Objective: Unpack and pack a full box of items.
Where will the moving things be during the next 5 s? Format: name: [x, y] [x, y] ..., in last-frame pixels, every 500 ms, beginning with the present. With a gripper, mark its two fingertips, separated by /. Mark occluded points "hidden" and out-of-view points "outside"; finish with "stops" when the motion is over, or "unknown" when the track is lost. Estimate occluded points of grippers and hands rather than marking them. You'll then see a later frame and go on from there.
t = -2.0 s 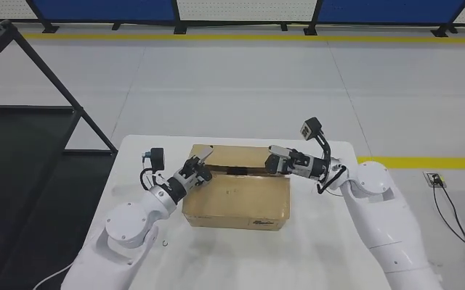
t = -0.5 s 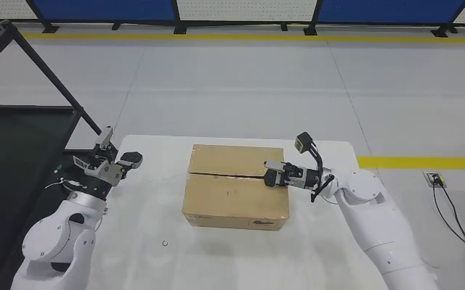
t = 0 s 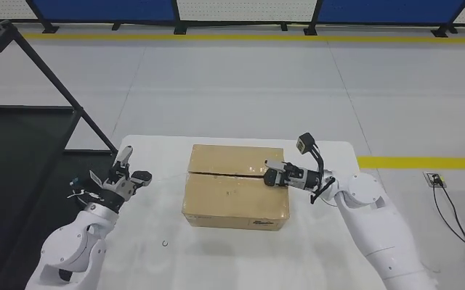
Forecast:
clear tape strip: [163, 182] [163, 182] [164, 181] [164, 177] [163, 170] [161, 167] [159, 164] [157, 161] [159, 153] [172, 150] [191, 150]
robot's left gripper: [146, 174]/[128, 146] [164, 200]/[152, 171] [175, 195]/[162, 164] [169, 176]/[145, 150] [154, 166]/[122, 142] [146, 158]/[109, 137] [136, 149]/[91, 132] [130, 145]/[81, 131] [140, 136]/[90, 123] [170, 130]/[130, 111] [209, 135]/[189, 110]
robot's right gripper: [267, 161]/[266, 176] [267, 160]/[266, 175] [266, 160]/[265, 175] [266, 158]/[265, 174] [267, 153]/[266, 174] [265, 156]/[265, 177] [267, 153]/[266, 176] [268, 153]/[267, 176] [272, 152]/[270, 175] [277, 151]/[273, 175] [284, 153]/[279, 177]

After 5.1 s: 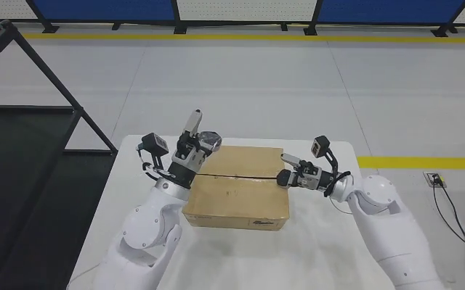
clear tape strip: [195, 150] [211, 155] [221, 160] [227, 165] [232, 170] [236, 174] [239, 175] [241, 176] stops
robot's left gripper: [214, 135]/[196, 111] [232, 142]/[224, 117] [244, 145]/[245, 122] [255, 151]/[264, 129] [261, 152]/[271, 131] [266, 155]/[280, 134] [272, 156]/[288, 136] [279, 154]/[297, 134] [282, 152]/[300, 133] [233, 126]/[225, 104] [139, 134]/[102, 112]
robot's right gripper: [283, 154]/[278, 177] [285, 154]/[280, 178] [292, 152]/[284, 176] [294, 152]/[285, 177] [316, 151]/[299, 175] [336, 159]/[314, 181] [342, 165]/[318, 186] [343, 168]/[319, 188] [337, 173]/[315, 192] [319, 175]/[306, 192] [299, 173]/[295, 185]

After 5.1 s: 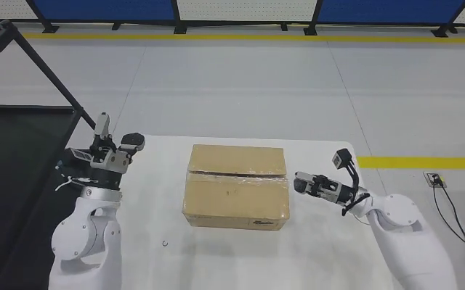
robot's left gripper: [138, 136]/[101, 114] [143, 142]/[109, 119] [135, 148]/[96, 126] [137, 147]/[98, 125] [133, 149]/[92, 126] [129, 150]/[87, 128] [126, 150]/[83, 129] [124, 152]/[81, 131] [117, 156]/[70, 137] [111, 160]/[62, 142] [107, 165]/[58, 147]
robot's right gripper: [297, 172]/[295, 181] [311, 166]/[301, 178] [287, 160]/[285, 165] [272, 172]/[272, 172] [266, 172]/[266, 172] [256, 172]/[256, 172] [248, 172]/[248, 172] [235, 174]/[236, 174] [222, 174]/[222, 174] [211, 173]/[211, 173] [198, 174]/[199, 174]

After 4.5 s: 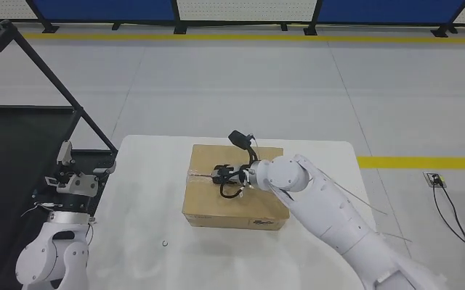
robot's left gripper: [111, 160]/[62, 142] [107, 165]/[58, 147] [110, 170]/[63, 152] [115, 169]/[69, 150] [128, 167]/[87, 146] [135, 166]/[96, 144] [140, 164]/[103, 142] [144, 163]/[108, 140] [147, 162]/[112, 138] stops
robot's right gripper: [211, 173]/[211, 173] [198, 174]/[199, 174] [187, 174]/[187, 174] [187, 171]/[188, 171] [203, 170]/[203, 170] [229, 171]/[229, 171] [258, 169]/[258, 169] [284, 168]/[284, 168] [289, 175]/[289, 175] [284, 175]/[284, 175] [295, 167]/[295, 167]

